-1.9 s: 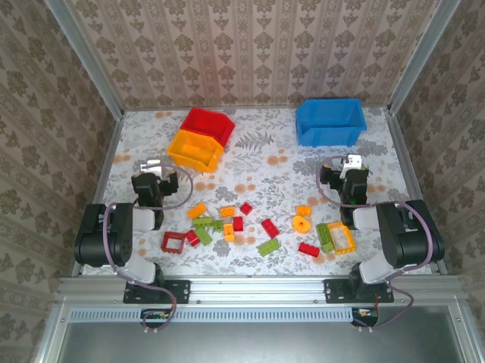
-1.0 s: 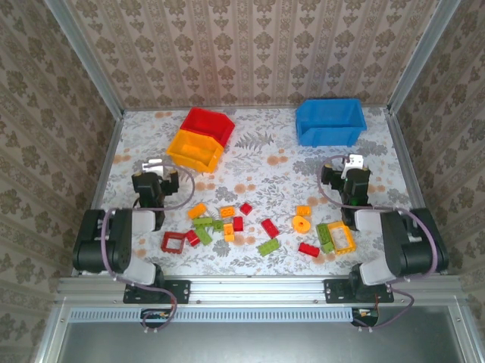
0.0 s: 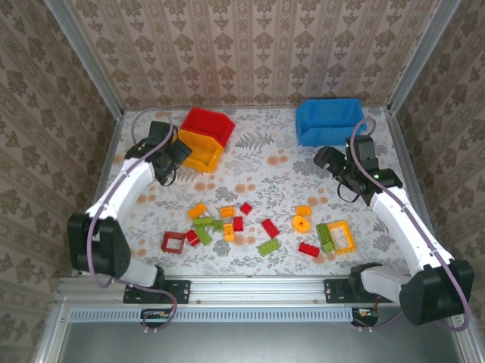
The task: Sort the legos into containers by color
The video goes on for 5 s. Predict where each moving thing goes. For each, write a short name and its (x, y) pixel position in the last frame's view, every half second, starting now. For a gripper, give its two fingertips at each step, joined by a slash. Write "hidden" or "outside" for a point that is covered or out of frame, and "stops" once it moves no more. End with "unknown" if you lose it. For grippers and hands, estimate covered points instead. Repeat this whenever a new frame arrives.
yellow bin: (195, 150) (195, 150) (196, 151) (200, 153) (207, 154) (213, 155) (217, 159) (221, 163) stops
red bin: (207, 127) (207, 127) (209, 128) (219, 134) (232, 142) (245, 150) (251, 156) (255, 161) stops
blue bin: (330, 122) (330, 122) (330, 122) (326, 125) (321, 130) (315, 135) (306, 146) (298, 155) stops
robot's left gripper: (166, 173)/(183, 154) (186, 164)/(195, 152) (188, 164)/(193, 158) (189, 163)/(191, 161) (190, 159)/(192, 158) (196, 158)/(198, 158) (203, 161)/(204, 161) (202, 163)/(212, 163) (225, 160)/(241, 162) (280, 212)/(291, 220) (287, 213)/(298, 222)
robot's right gripper: (321, 157)/(342, 173) (312, 147)/(332, 162) (328, 139)/(343, 158) (336, 119)/(345, 139) (339, 128)/(343, 137) (338, 137)/(341, 139) (316, 142)/(319, 143) (309, 143)/(321, 144) (341, 155)/(355, 161) (343, 222)/(355, 229) (344, 230)/(354, 236)

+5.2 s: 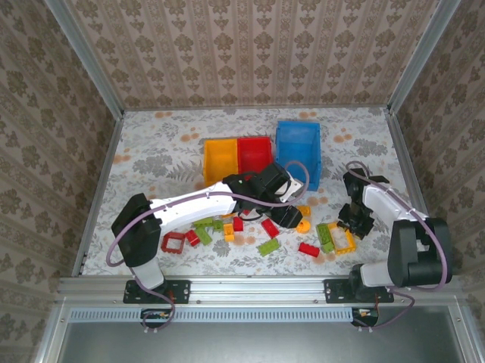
yellow window frame lego: (341, 237) (345, 218) (328, 182) (296, 146) (291, 149) (289, 153) (289, 152) (289, 152) (289, 152) (289, 152) hidden
red window frame lego: (173, 242) (173, 242) (173, 242) (173, 242) (173, 242) (173, 242) (173, 242) (173, 242) (173, 242) (173, 242) (185, 213)
robot's left gripper: (287, 213)/(298, 221) (289, 209)/(300, 217) (270, 179)/(284, 183) (264, 142)/(280, 143) (266, 151)/(282, 153) (205, 177)/(222, 175) (153, 235)/(163, 229) (157, 258)/(165, 250) (163, 257)/(168, 247) (166, 257)/(171, 245) (170, 249)/(170, 249)
robot's right gripper: (346, 230)/(356, 236) (352, 224)/(354, 225) (343, 168)/(344, 168) (303, 145)/(303, 145) (296, 142)/(301, 143) (293, 133)/(302, 134) (238, 198)/(248, 192) (222, 219)/(229, 211) (220, 221)/(226, 214) stops

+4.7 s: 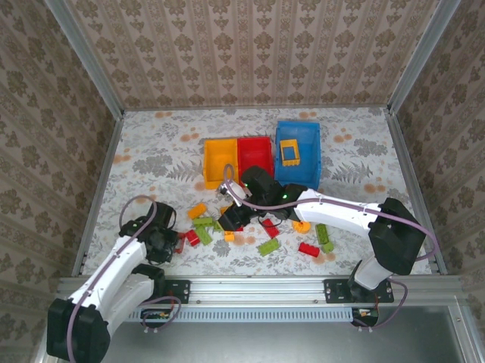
red window frame lego: (173, 242) (193, 193) (215, 149) (223, 148) (223, 150) (226, 154) (229, 163) stops
long green lego: (322, 234) (322, 234) (322, 234) (322, 234) (322, 234) (322, 234) (322, 234) (322, 234) (322, 234) (322, 234) (313, 224)
robot's left gripper: (169, 254)/(173, 246) (167, 229)/(167, 229) (207, 151)/(208, 151) (216, 150)/(216, 150) (215, 153)/(215, 153) (217, 158)/(218, 158) (220, 160)/(227, 159) (217, 147)/(230, 145) (261, 197)/(275, 201) (269, 205)/(282, 211) (270, 206)/(283, 212)
robot's right gripper: (218, 223)/(224, 216) (221, 211)/(228, 205) (236, 150)/(247, 146) (227, 153)/(238, 147) (227, 155)/(238, 149) (232, 164)/(244, 158) (252, 171)/(265, 166) (297, 181)/(311, 181) (321, 223)/(336, 227) (317, 226)/(333, 230) (316, 233)/(329, 236)

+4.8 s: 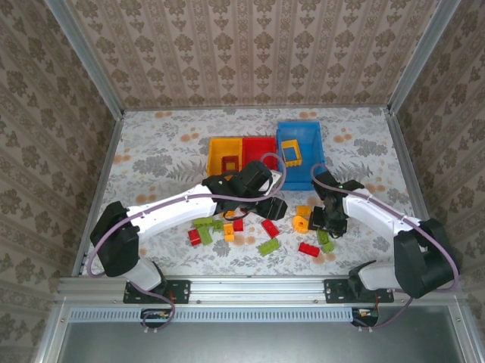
long green lego: (322, 234) (300, 210) (277, 187) (259, 169) (257, 168) stops
long red lego: (270, 228) (270, 228) (270, 228) (270, 228) (270, 228) (270, 228) (269, 228) (260, 216) (240, 186) (220, 155) (221, 157)
robot's left gripper: (269, 205)/(283, 211) (269, 205)/(282, 211) (227, 169)/(243, 170) (206, 180)/(222, 178) (210, 191)/(225, 190) (238, 214)/(252, 211) (256, 228)/(273, 221) (263, 229)/(271, 225) (244, 195)/(249, 193) (215, 150)/(221, 149) (217, 151)/(222, 152)
robot's right gripper: (314, 229)/(330, 233) (317, 232)/(325, 233) (277, 180)/(285, 180) (256, 168)/(264, 169) (248, 164)/(261, 165) (275, 186)/(289, 185) (288, 211)/(304, 208) (289, 216)/(304, 213) (285, 211)/(299, 208) (258, 189)/(273, 183) (240, 176)/(256, 169)

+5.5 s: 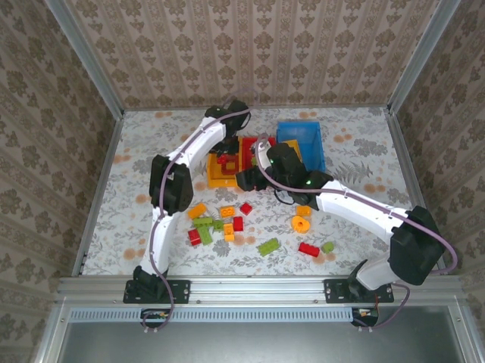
round yellow lego: (301, 224) (301, 224) (301, 224) (301, 224) (300, 224) (299, 226) (298, 207) (296, 180) (293, 175) stops
robot's left gripper: (215, 152)/(226, 153) (214, 148)/(227, 149) (244, 173)/(258, 177) (247, 198)/(262, 203) (245, 198)/(260, 203) (243, 200)/(258, 204) (245, 195)/(260, 199) (271, 176)/(286, 183) (253, 187)/(269, 193) (187, 222)/(201, 215) (183, 225)/(203, 213)
robot's right gripper: (238, 175)/(254, 168) (258, 176)/(275, 170) (298, 195)/(317, 196) (291, 216)/(313, 216) (288, 223)/(309, 217) (289, 228)/(302, 224) (293, 212)/(303, 210) (291, 167)/(301, 169) (287, 164)/(303, 168) (248, 204)/(264, 194) (236, 219)/(250, 205)

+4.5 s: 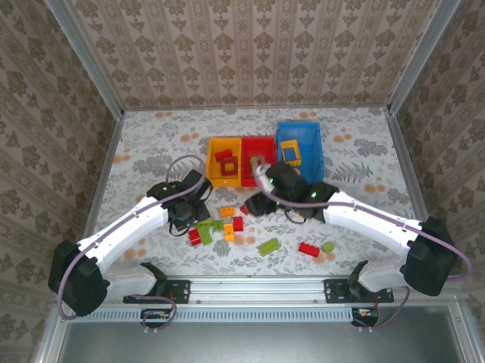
flat green lego: (205, 235) hidden hidden hidden hidden hidden hidden (255, 166) hidden hidden hidden
robot's left gripper: (187, 221)/(201, 215) (183, 224)/(203, 213) (192, 230)/(209, 219) (198, 250)/(213, 240) (201, 246)/(212, 239) (204, 241)/(211, 237) (229, 195)/(237, 193) (254, 170)/(261, 168) (259, 176)/(269, 175) (256, 175)/(270, 173) (257, 192)/(273, 194)
robot's right gripper: (249, 202)/(264, 193) (236, 219)/(250, 205) (235, 221)/(249, 207) (239, 226)/(252, 212) (241, 230)/(254, 216) (242, 227)/(255, 214) (273, 171)/(292, 168) (276, 167)/(295, 167) (278, 169)/(297, 170) (281, 174)/(300, 175) (292, 210)/(314, 211)

